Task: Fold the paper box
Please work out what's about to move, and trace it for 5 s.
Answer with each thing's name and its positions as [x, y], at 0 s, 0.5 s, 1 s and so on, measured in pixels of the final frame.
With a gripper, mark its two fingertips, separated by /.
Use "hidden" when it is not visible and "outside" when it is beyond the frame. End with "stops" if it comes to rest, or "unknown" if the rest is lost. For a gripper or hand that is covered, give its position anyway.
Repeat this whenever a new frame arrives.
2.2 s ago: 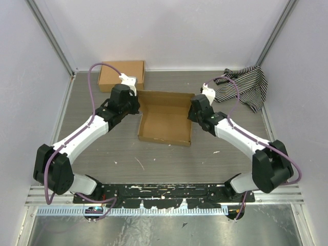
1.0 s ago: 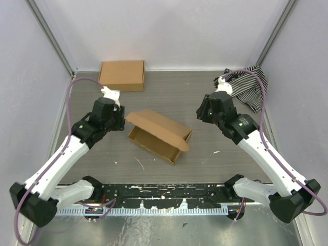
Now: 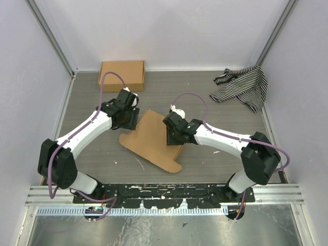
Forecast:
brown cardboard box: [156, 140] [167, 124] [172, 111] [172, 111] [172, 111] [172, 111] [172, 111] [172, 111] [171, 112] [170, 113] [169, 115]
robot's left gripper: [124, 125]/[134, 127] [128, 119]/[137, 121] [135, 102]/[145, 103] [129, 111]/[141, 111] [135, 120]/[148, 120] [140, 122]/[152, 121] [142, 123]/[154, 121] [146, 125]/[156, 124] [145, 127]/[153, 126] [144, 128]/[152, 127] [144, 131]/[151, 131]
robot's right gripper: [168, 143]/[173, 142] [181, 121]/[186, 121] [183, 102]/[190, 103] [190, 106]/[206, 109] [189, 123]/[205, 125] [187, 123]/[202, 124] [185, 124]/[201, 125] [184, 126]/[197, 127] [186, 127]/[196, 128] [187, 126]/[196, 127] [186, 129]/[195, 130]

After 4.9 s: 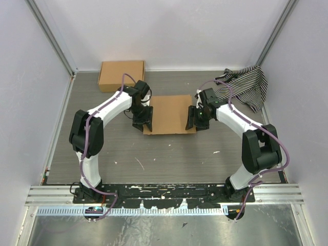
robot's left gripper: [144, 131]/[151, 131] [143, 131]/[151, 131] [143, 133]/[151, 132] [145, 132]/[151, 132] [143, 122]/[150, 122] [153, 109]/[160, 108] [157, 112]/[163, 111] [158, 113]/[164, 112] [159, 114]/[164, 113] [159, 115]/[164, 114] [159, 110]/[166, 109]
robot's right gripper: [186, 129]/[195, 130] [186, 127]/[195, 128] [185, 130]/[195, 131] [188, 132]/[198, 134] [195, 123]/[198, 123] [166, 136]/[166, 136] [157, 139]/[157, 139] [155, 127]/[155, 127] [181, 135]/[181, 135] [196, 126]/[196, 126] [202, 116]/[202, 116]

